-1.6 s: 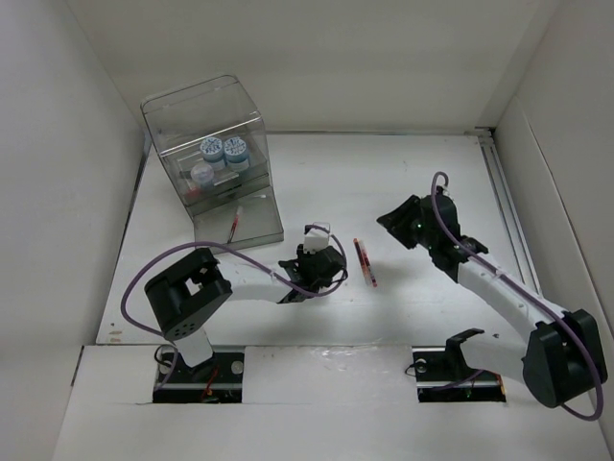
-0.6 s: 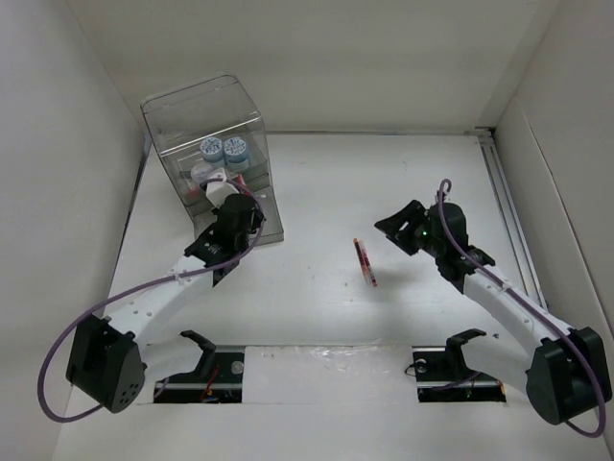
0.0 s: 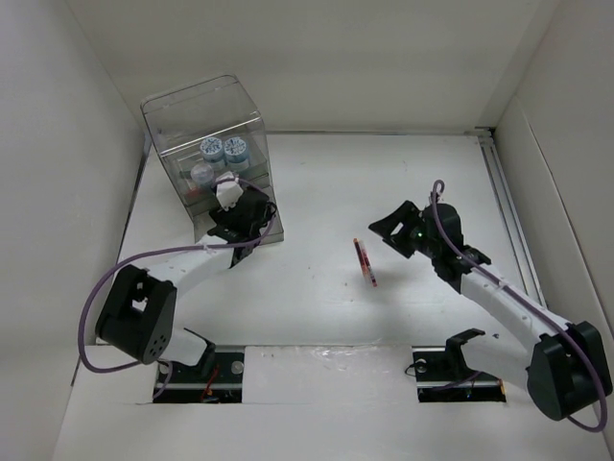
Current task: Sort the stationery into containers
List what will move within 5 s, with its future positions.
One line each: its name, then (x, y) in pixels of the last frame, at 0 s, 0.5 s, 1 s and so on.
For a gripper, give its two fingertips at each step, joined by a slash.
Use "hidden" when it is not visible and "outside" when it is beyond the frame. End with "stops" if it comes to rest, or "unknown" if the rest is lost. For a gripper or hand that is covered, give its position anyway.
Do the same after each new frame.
red pen with clear cap: (368, 264) hidden hidden hidden (387, 264) (387, 264) (387, 264) (387, 264) (387, 264) (383, 259) (321, 227)
red pen with orange end: (362, 261) hidden hidden hidden hidden hidden (252, 194) (250, 204) stops
robot's left gripper: (237, 220)/(261, 206) (323, 234)/(340, 233) (360, 259)/(370, 261) (360, 264)/(366, 265) (359, 263)/(363, 264) (306, 232)/(308, 231) (245, 212)/(264, 204) (301, 222)/(327, 223) (371, 247)/(393, 264) (381, 258)/(383, 260) (330, 242)/(332, 243)
robot's right gripper: (370, 226)/(382, 238) (382, 230)/(387, 235) (397, 214)/(405, 224) (395, 215)/(403, 226) (393, 220)/(402, 230) (392, 221)/(401, 231) (389, 221)/(398, 231) (394, 224)/(398, 228) (404, 211)/(412, 221) (407, 211)/(413, 220) (410, 209)/(417, 218)

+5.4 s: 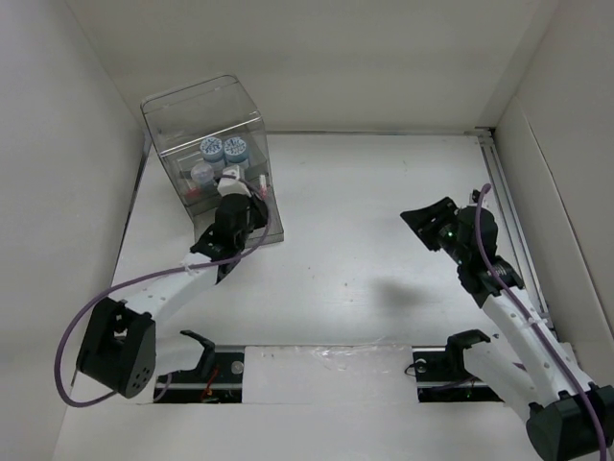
red pen with clear cap: (265, 197) (272, 211) (274, 213) (274, 213) (274, 213) (274, 213) (274, 213) (274, 209) (272, 199) hidden hidden
clear plastic drawer: (237, 222) (237, 222) (237, 222) (237, 222) (237, 222) (237, 222) (237, 222) (237, 219) (237, 211) (231, 198) (225, 189)
robot's left gripper: (263, 204)/(266, 203) (246, 212)/(269, 203) (245, 236)/(247, 235) (258, 227)/(259, 226) (251, 230)/(252, 230) (233, 226)/(235, 225) (246, 250)/(248, 249) (255, 248)/(257, 247) (259, 234)/(261, 233) (249, 216)/(251, 215) (241, 206)/(243, 205)
robot's right gripper: (403, 213)/(410, 222) (399, 213)/(406, 222) (394, 216)/(402, 224) (388, 219)/(396, 227) (387, 220)/(395, 228) (387, 220)/(395, 228) (386, 221)/(393, 229) stops

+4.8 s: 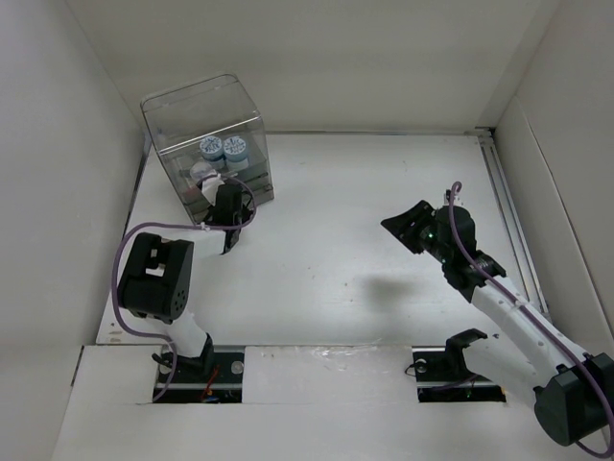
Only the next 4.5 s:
robot's left gripper: (241, 209)/(242, 207) (236, 209)/(238, 207) (225, 223)/(226, 221) (210, 210)/(211, 207) (211, 210)/(212, 209) (212, 209)/(213, 207) (212, 202)/(213, 199) (211, 214)/(219, 198) (202, 226)/(224, 213) (197, 242)/(221, 226)
robot's right gripper: (383, 222)/(391, 229) (383, 222)/(391, 229) (382, 224)/(390, 231) (382, 223)/(390, 230) (381, 223)/(389, 230) (380, 223)/(388, 230) (379, 221)/(387, 228) (373, 224)/(385, 233) stops

